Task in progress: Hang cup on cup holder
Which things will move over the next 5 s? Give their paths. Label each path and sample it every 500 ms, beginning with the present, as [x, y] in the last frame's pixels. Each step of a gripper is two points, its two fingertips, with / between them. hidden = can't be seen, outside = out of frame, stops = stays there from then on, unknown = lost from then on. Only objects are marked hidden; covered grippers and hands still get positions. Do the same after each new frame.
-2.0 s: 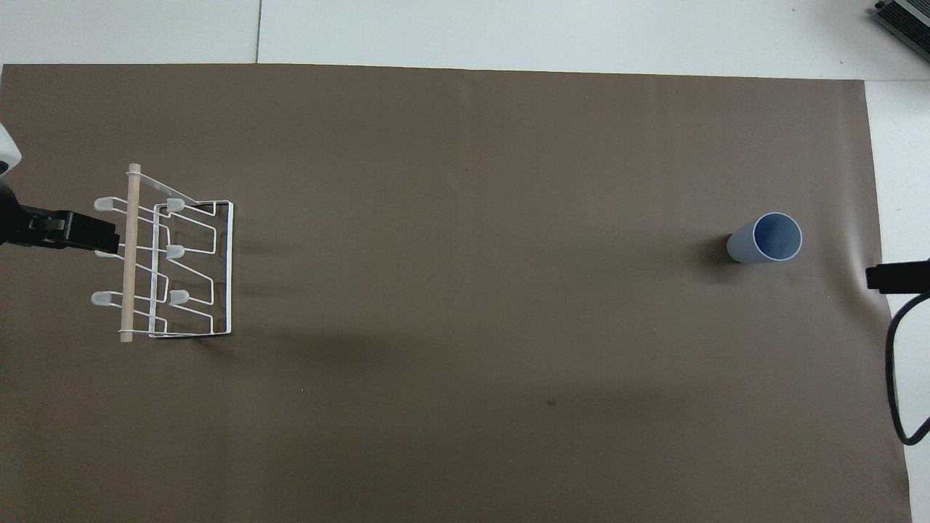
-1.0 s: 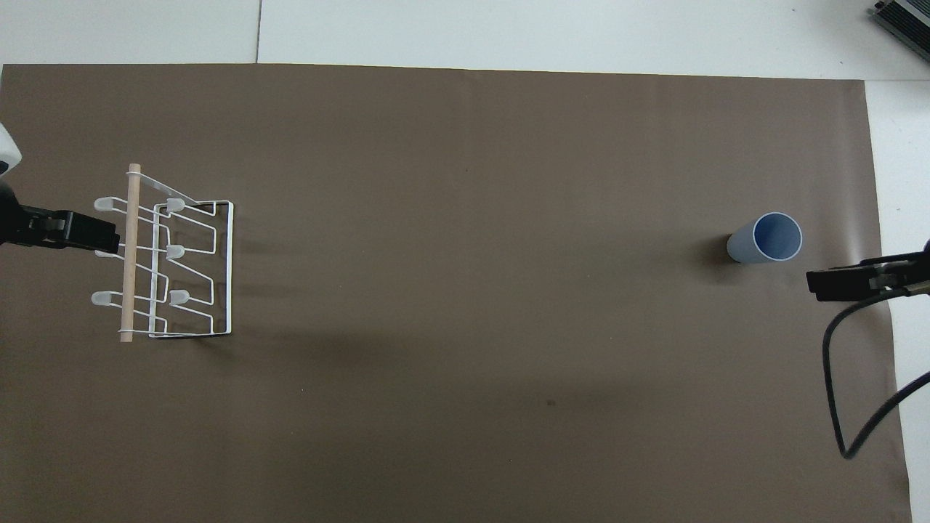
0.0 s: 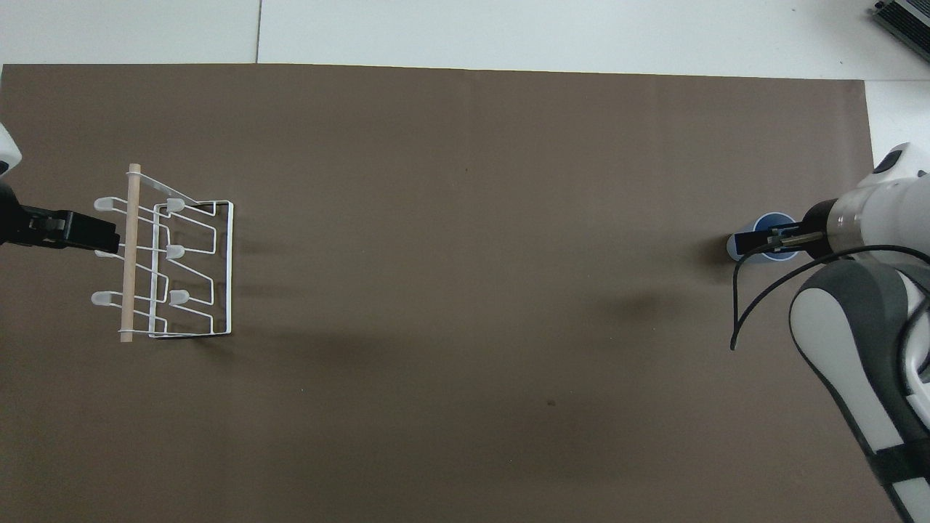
blue plastic cup: [764, 238] [764, 238] [764, 238] [764, 238] [763, 240] [771, 237] [698, 225] [570, 222] [475, 229] [354, 239] [311, 268]
robot's left gripper: [110, 242]/[29, 236] [110, 242]/[30, 236] [110, 242]/[30, 236] [110, 242]/[30, 236] [110, 242]/[30, 236] [109, 241]/[28, 235] [124, 243]/[43, 237] [164, 256]/[93, 288] [200, 245]/[149, 310] [212, 191]/[202, 278] [223, 185]/[223, 273]
robot's right gripper: [803, 233]/[740, 241] [766, 231]/[712, 238] [773, 246]/[720, 252] [763, 248]/[725, 252] [746, 247]/[742, 247] [758, 241]/[755, 241] [688, 219]/[686, 219] [561, 220]/[559, 220] [466, 224]/[464, 224] [348, 229]/[345, 228] [305, 257]/[303, 256]

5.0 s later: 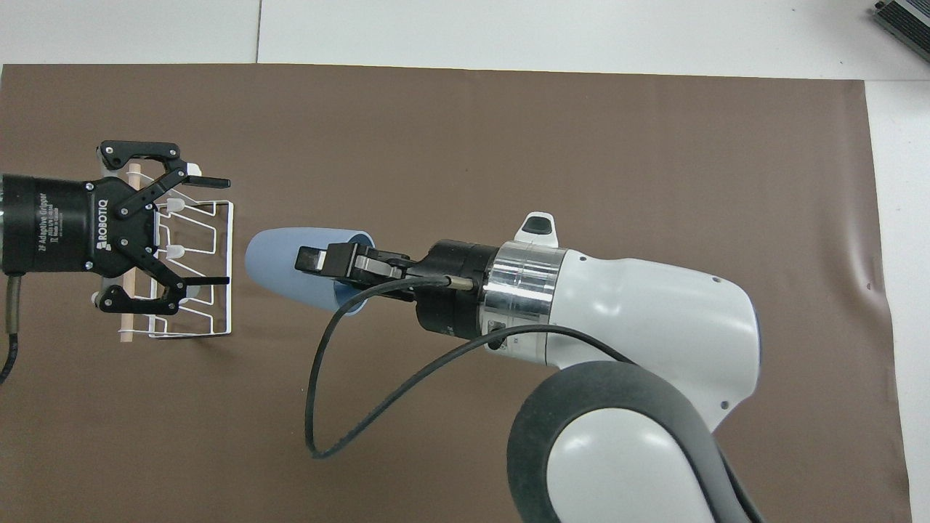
blue plastic cup: [310, 269] [300, 279] [296, 283] [296, 282] [299, 280] [299, 280] [298, 280] [285, 283] [231, 269] [171, 218] [164, 182]
robot's left gripper: [224, 186]/[223, 274] [230, 194]/[228, 282] [221, 198]/[219, 286] [257, 224]/[249, 312] [280, 233]/[272, 319] [282, 239]/[276, 308] [281, 240]/[276, 307] [266, 242]/[261, 307] [218, 232]/[208, 291] [149, 178]/[129, 233] [148, 136]/[112, 178]
robot's right gripper: [304, 259]/[301, 258] [290, 272]/[287, 271] [289, 273]/[286, 272] [290, 272]/[287, 271] [291, 271]/[289, 270] [292, 271]/[289, 270] [293, 271]/[287, 269] [323, 280]/[273, 260] [383, 253]/[325, 239] [491, 260]/[431, 271] [660, 266]/[594, 281]

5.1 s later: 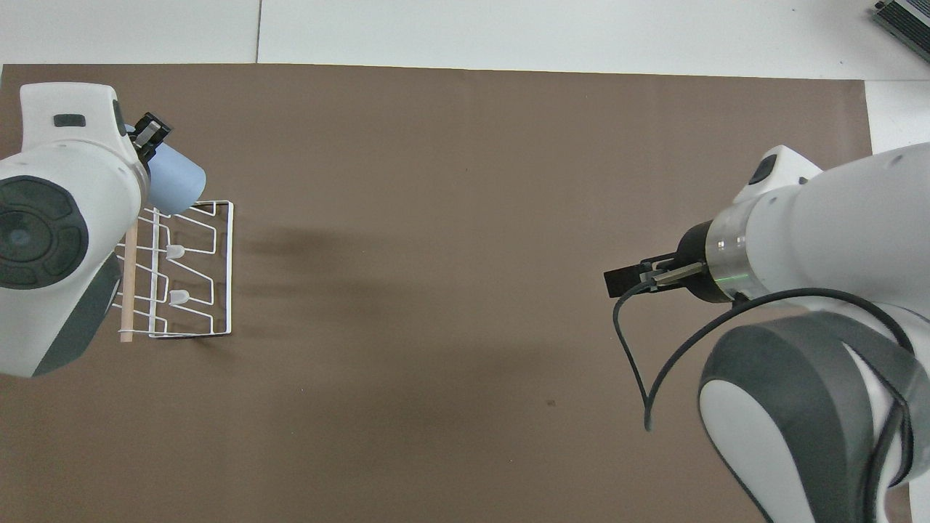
blue plastic cup: [163, 176] [160, 179] [173, 193] [183, 204] [199, 218] stops
robot's left gripper: [150, 135]/[113, 174] [149, 139]/[108, 173] [163, 153]/[121, 184] [174, 164]/[133, 194] [176, 159]/[123, 197] [210, 148]/[159, 187] [265, 143]/[212, 187] [227, 140]/[159, 185] [171, 185]/[90, 199] [124, 234]/[38, 230] [105, 251]/[19, 250]
robot's right gripper: [691, 267]/[623, 282] [831, 288]/[752, 291] [870, 293]/[790, 291] [853, 304]/[775, 302] [866, 300]/[787, 297] stops

